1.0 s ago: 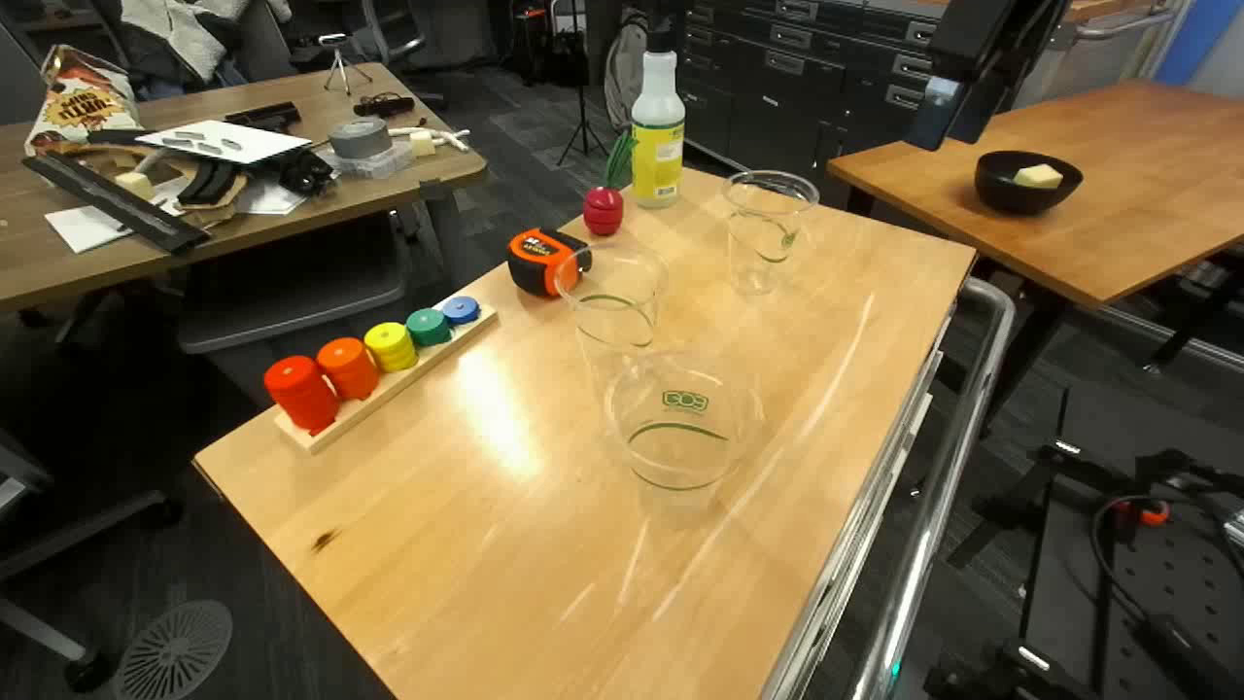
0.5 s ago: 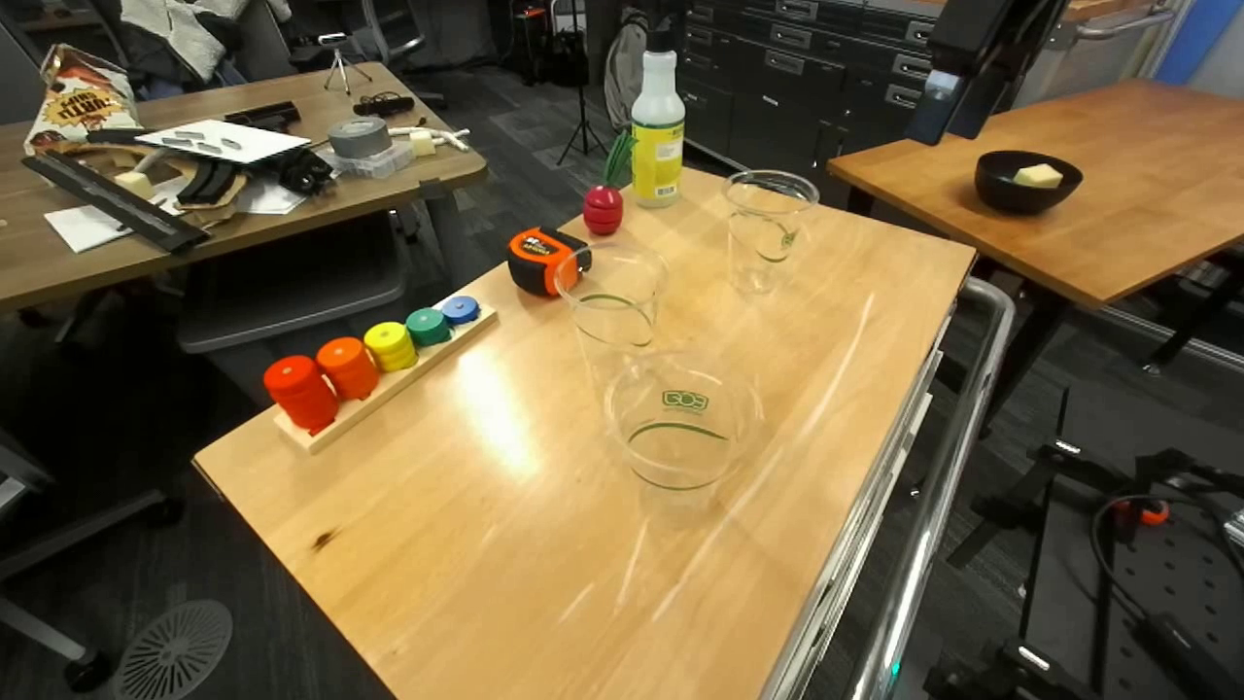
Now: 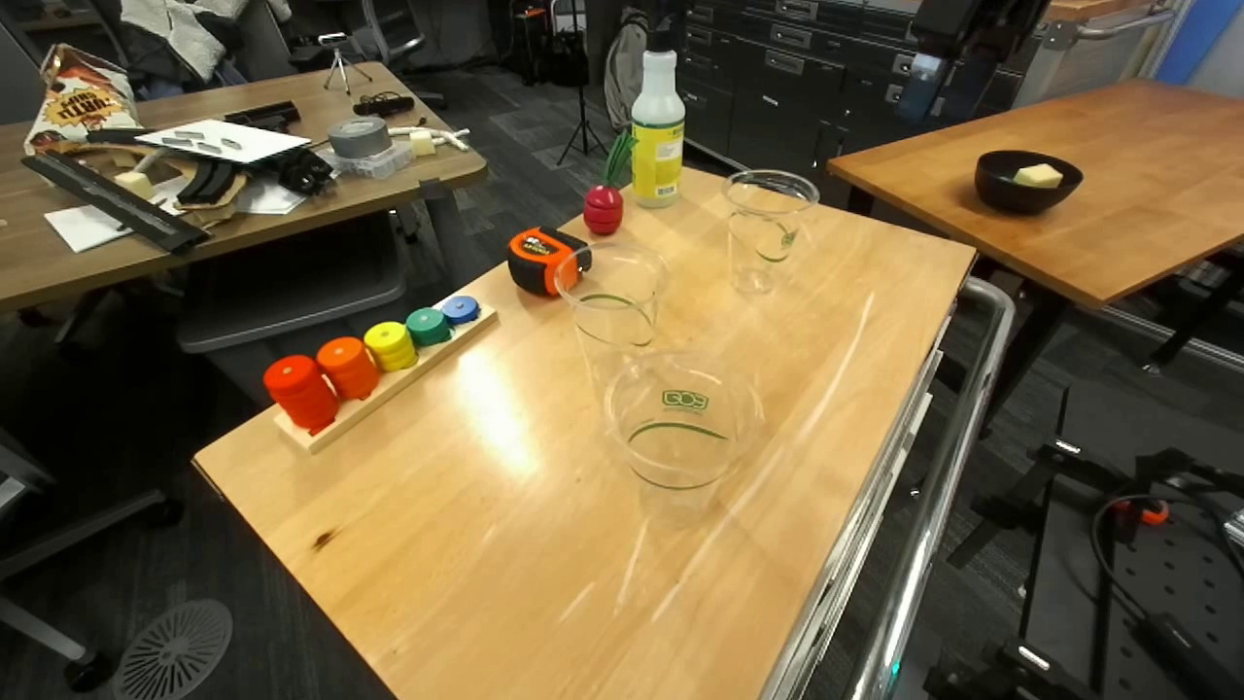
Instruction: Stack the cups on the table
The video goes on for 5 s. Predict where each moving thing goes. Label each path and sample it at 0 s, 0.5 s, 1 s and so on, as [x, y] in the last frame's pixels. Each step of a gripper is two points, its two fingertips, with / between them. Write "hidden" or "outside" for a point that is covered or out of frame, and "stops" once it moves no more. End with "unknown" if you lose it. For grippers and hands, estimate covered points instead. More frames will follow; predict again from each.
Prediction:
clear plastic cup: [766, 227] [766, 227] [766, 227] [766, 228] [768, 231] [769, 234] [779, 207] [733, 159] [643, 171] [611, 226] [622, 267]
gripper: [949, 124]/[907, 132] [907, 109]/[862, 114] [851, 156]/[809, 170] [844, 186]/[815, 209] [814, 204]/[806, 211] [798, 205]/[795, 207] [827, 187]/[824, 189] [787, 83]/[783, 84] [689, 118]/[684, 118] [652, 172]/[648, 173] [659, 209]/[655, 211]

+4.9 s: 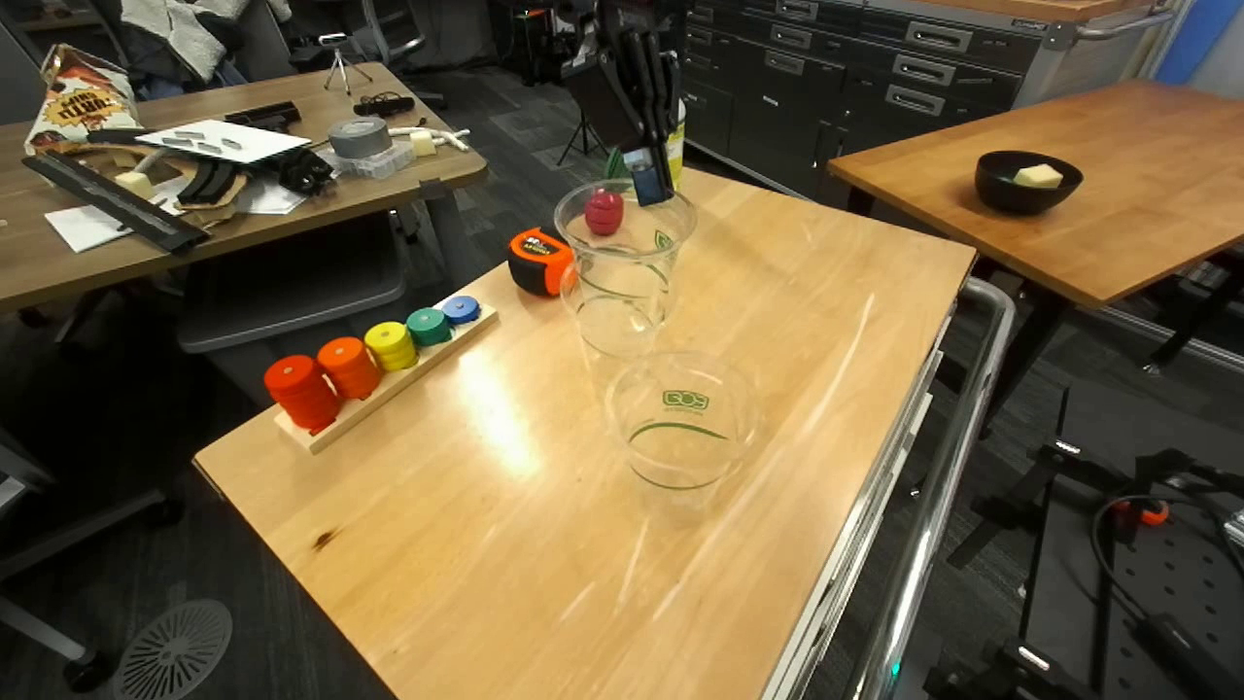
clear plastic cup: [624, 262] [608, 300] [604, 308] [604, 309] [604, 309] [608, 280] [649, 212] [661, 149] [711, 194] [729, 258] [717, 311]
clear plastic cup: [618, 315] [608, 317] [606, 317] [606, 317] [606, 317] [610, 288] [651, 220] [661, 159] [710, 206] [727, 270] [715, 322]
gripper: [661, 205]/[657, 206] [636, 223]/[629, 227] [637, 203]/[615, 226] [654, 238]/[628, 274] [634, 277]/[616, 299] [623, 258]/[620, 260] [680, 200]/[677, 201] [683, 97]/[679, 97] [747, 169]/[743, 170] [736, 226]/[735, 229] [721, 273]/[720, 276]

